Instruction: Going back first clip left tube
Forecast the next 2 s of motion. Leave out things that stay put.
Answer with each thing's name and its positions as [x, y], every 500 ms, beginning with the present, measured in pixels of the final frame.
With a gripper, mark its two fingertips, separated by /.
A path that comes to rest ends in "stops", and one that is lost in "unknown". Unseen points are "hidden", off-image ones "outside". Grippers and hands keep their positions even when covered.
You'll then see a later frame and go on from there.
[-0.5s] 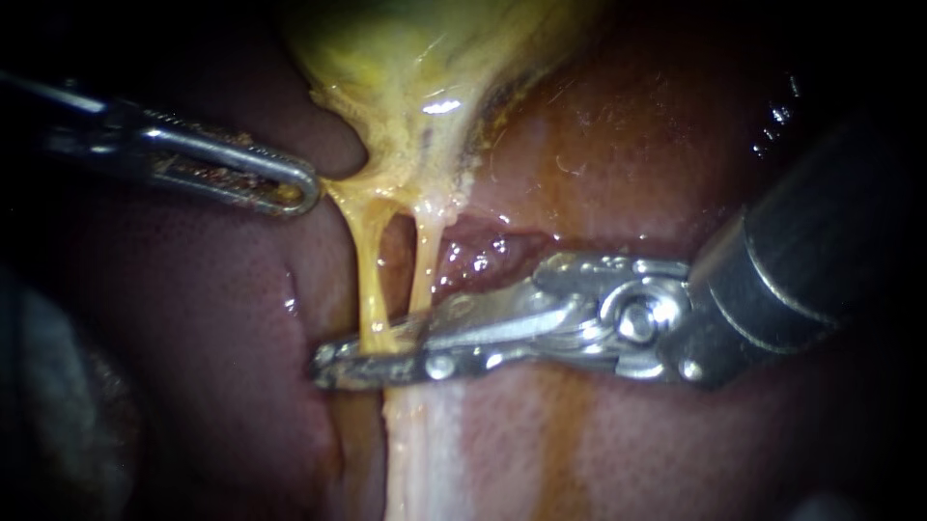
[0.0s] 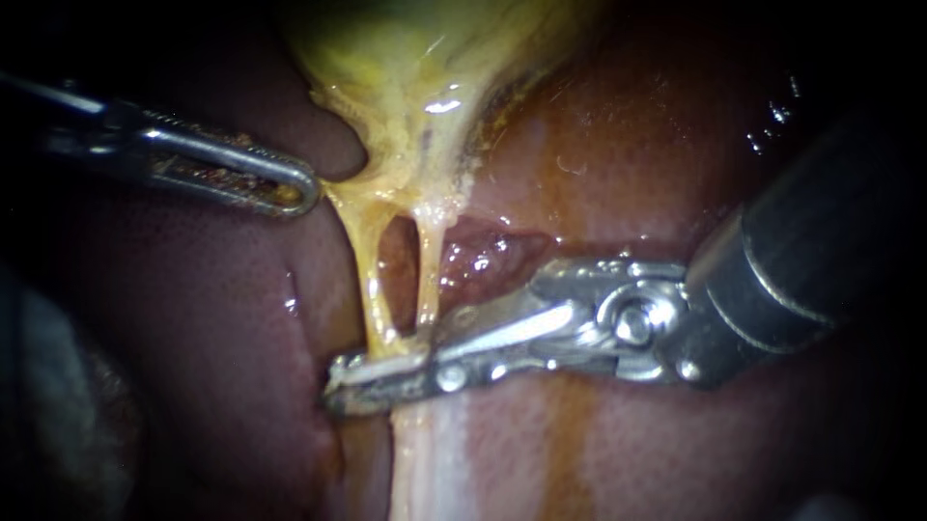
white surgical clip: [380, 368] [391, 344] [390, 346] [392, 347] [401, 359]
left gripper: [317, 188]/[313, 197] [317, 188]/[313, 197] [317, 188]/[313, 197] [321, 190]/[317, 199] [352, 208]/[346, 216]
right gripper: [332, 369]/[326, 402] [353, 298]/[332, 375] [397, 276]/[380, 366] [504, 259]/[499, 355] [552, 254]/[552, 353]

